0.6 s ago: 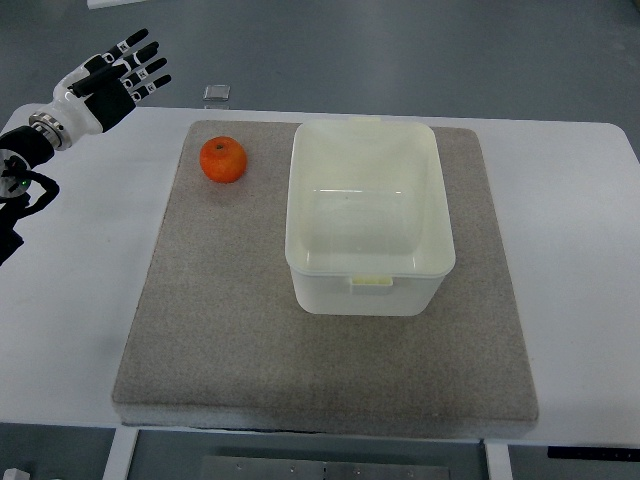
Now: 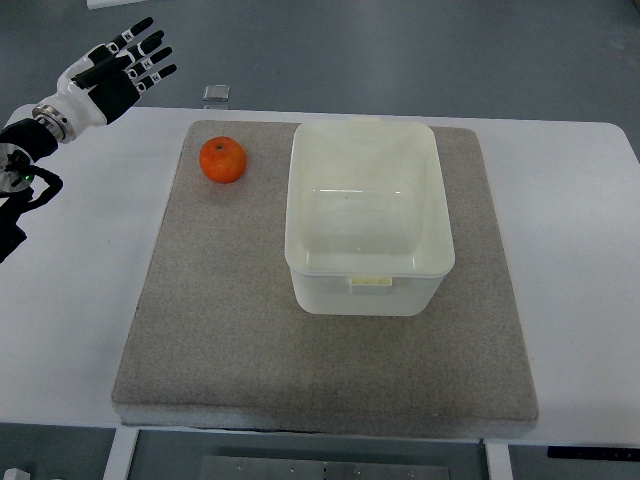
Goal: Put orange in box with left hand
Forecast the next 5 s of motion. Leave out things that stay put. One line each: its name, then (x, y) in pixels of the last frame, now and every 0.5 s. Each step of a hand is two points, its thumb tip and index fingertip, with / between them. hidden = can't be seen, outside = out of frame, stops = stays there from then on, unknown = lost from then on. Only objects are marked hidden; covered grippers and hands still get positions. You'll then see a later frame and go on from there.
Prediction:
orange: (223, 160) (223, 160) (223, 160) (223, 160) (223, 160) (223, 160) (223, 160) (222, 162) (220, 167) (213, 154) (191, 108)
left robot hand: (162, 32)/(152, 19) (178, 68)/(172, 38) (194, 104)/(193, 56) (210, 139)/(213, 75) (207, 167)/(228, 101) (200, 174)/(229, 108) (206, 186)/(237, 123) (213, 194)/(244, 140) (219, 194)/(243, 156) (214, 181)/(237, 142) (192, 140)/(219, 96)

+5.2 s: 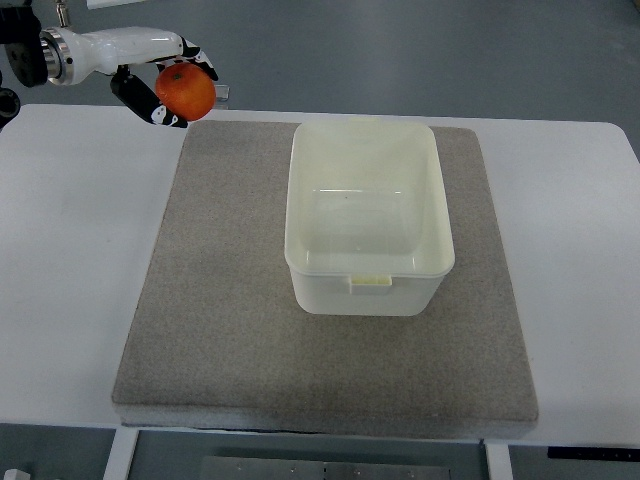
orange: (186, 92) (247, 110) (311, 154) (339, 175) (356, 192) (344, 231) (325, 281) stops
left robot hand: (187, 126)/(217, 79) (241, 148)/(286, 99) (300, 190)/(351, 148) (325, 209)/(377, 171) (341, 224)/(393, 189) (337, 227)/(399, 183) (340, 204)/(411, 127) (320, 119)/(348, 24) (244, 71)/(240, 2) (170, 64)/(165, 22) (168, 57)/(161, 29)

